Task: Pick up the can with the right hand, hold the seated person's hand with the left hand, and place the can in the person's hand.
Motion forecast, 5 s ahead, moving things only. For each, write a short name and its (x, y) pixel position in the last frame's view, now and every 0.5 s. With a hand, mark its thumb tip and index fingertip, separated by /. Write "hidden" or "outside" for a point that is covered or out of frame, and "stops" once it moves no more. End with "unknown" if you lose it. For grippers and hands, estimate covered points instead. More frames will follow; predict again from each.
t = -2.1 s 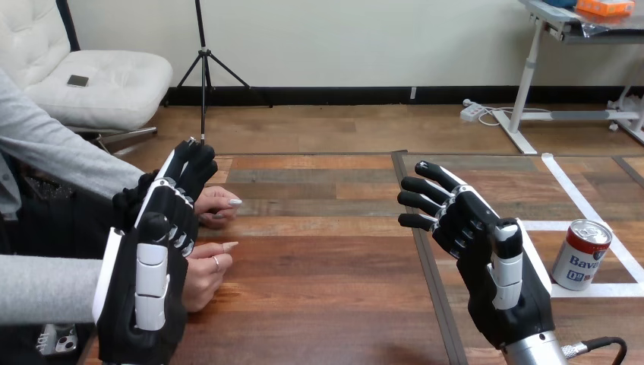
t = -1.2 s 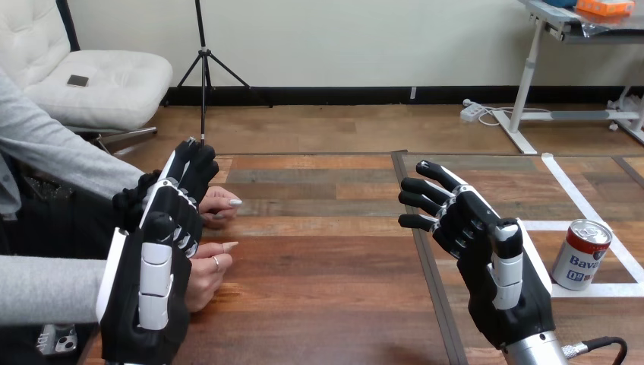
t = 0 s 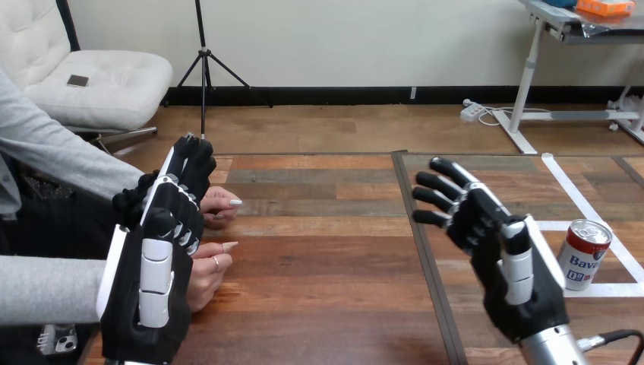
right robot hand: (514, 219)/(432, 161) (537, 204)/(461, 153) (559, 192)/(490, 146) (577, 183)/(516, 142) (590, 177)/(534, 142) (601, 172)/(549, 144) (613, 170)/(567, 148) (627, 169)/(585, 151) (634, 164)/(592, 147) (634, 158)/(589, 142) (633, 153)/(591, 141)

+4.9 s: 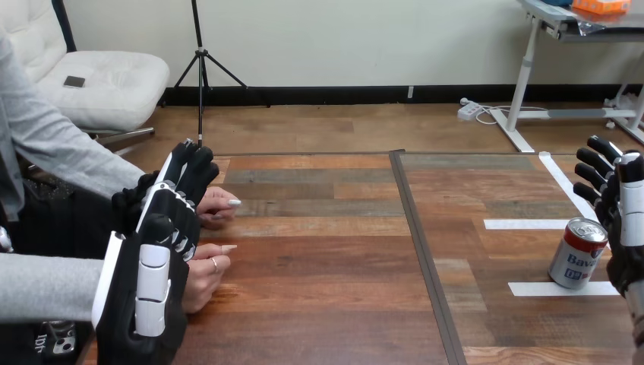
left robot hand: (157, 216)/(188, 140) (156, 216)/(186, 140) (155, 216)/(186, 140) (152, 215)/(182, 140) (151, 219)/(181, 144) (149, 223)/(179, 147) (149, 224)/(178, 149) (147, 221)/(171, 152) (148, 222)/(175, 153) (150, 225)/(180, 153) (152, 228)/(186, 153)
right robot hand: (632, 154)/(589, 140) (638, 150)/(600, 142) (640, 145)/(604, 143) (640, 140)/(606, 138) (636, 142)/(603, 145) (633, 145)/(601, 152) (634, 151)/(604, 163) (637, 162)/(608, 179) (636, 165)/(608, 183) stops

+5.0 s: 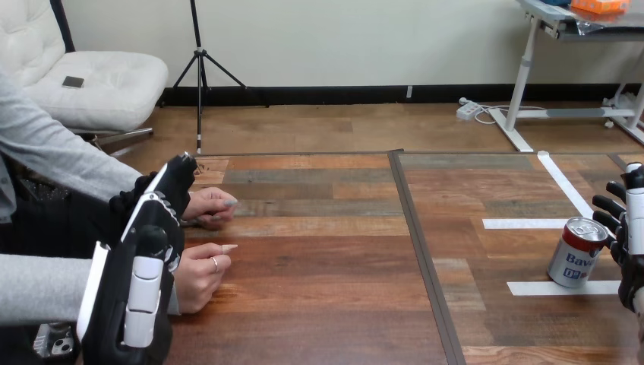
right robot hand: (635, 165)/(608, 186) (633, 165)/(605, 186) (632, 165)/(603, 186) (625, 166)/(596, 185) (620, 167)/(592, 185) (617, 167)/(593, 185) (616, 167)/(593, 185) (616, 167)/(594, 185) (610, 168)/(592, 185) (591, 174)/(591, 185) (568, 182)/(590, 186)

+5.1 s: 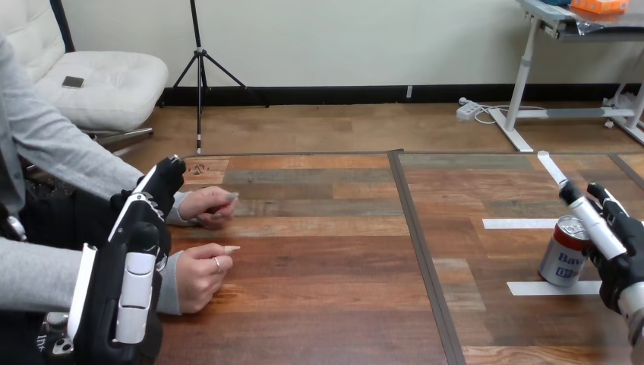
left robot hand: (144, 224)/(175, 156) (144, 225)/(176, 156) (145, 225)/(177, 156) (145, 225)/(178, 158) (146, 224)/(180, 159) (146, 224)/(182, 161) (145, 225)/(185, 164) (149, 227)/(194, 168) (153, 229)/(202, 172) (151, 228)/(202, 172) (149, 228)/(208, 177)
right robot hand: (563, 184)/(590, 187) (541, 198)/(584, 183) (529, 206)/(580, 183) (523, 213)/(579, 184) (517, 227)/(577, 190) (513, 239)/(574, 196) (513, 243)/(572, 198) (515, 246)/(571, 200) (516, 248)/(571, 202) (525, 242)/(570, 203) (530, 240)/(567, 208)

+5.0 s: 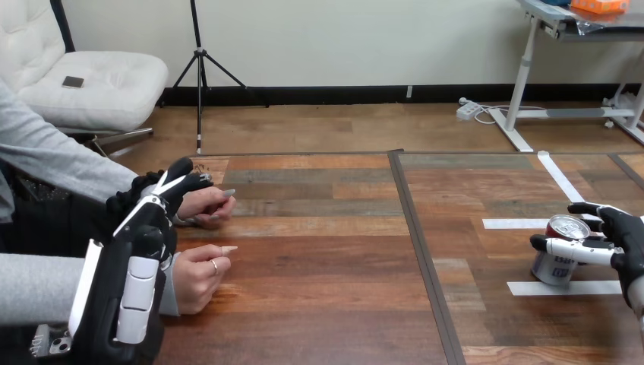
red and white can: (560, 250) (560, 251) (559, 251) (558, 252) (557, 253) (556, 254) (553, 255) (549, 254) (544, 251) (540, 247) (537, 244)
left robot hand: (149, 228)/(208, 177) (149, 228)/(212, 181) (148, 227)/(215, 185) (148, 227)/(218, 189) (147, 227)/(219, 189) (147, 227)/(219, 190) (148, 227)/(221, 190) (150, 227)/(222, 191) stops
right robot hand: (530, 240)/(567, 208) (531, 241)/(565, 212) (531, 243)/(562, 216) (531, 244)/(560, 219) (529, 245)/(561, 220) (527, 246)/(562, 222) (524, 245)/(557, 221) (520, 244)/(553, 219) (515, 243)/(548, 216) (511, 240)/(543, 212) (507, 237)/(540, 209)

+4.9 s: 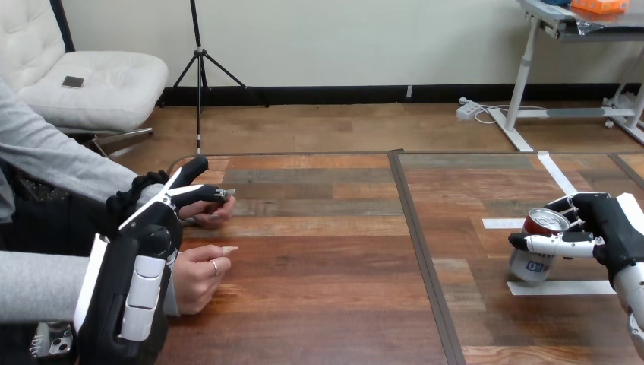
red and white can: (538, 245) (533, 240) (527, 239) stops
left robot hand: (157, 227)/(225, 194) (162, 227)/(223, 196) (185, 230)/(220, 200) (224, 249)/(224, 196) (234, 272)/(209, 189) (226, 280)/(193, 184) (217, 289)/(177, 178) (207, 302)/(175, 189) (203, 314)/(180, 207) (205, 320)/(190, 218) (201, 323)/(193, 219)
right robot hand: (508, 238)/(541, 210) (503, 235)/(535, 205) (498, 235)/(528, 202) stops

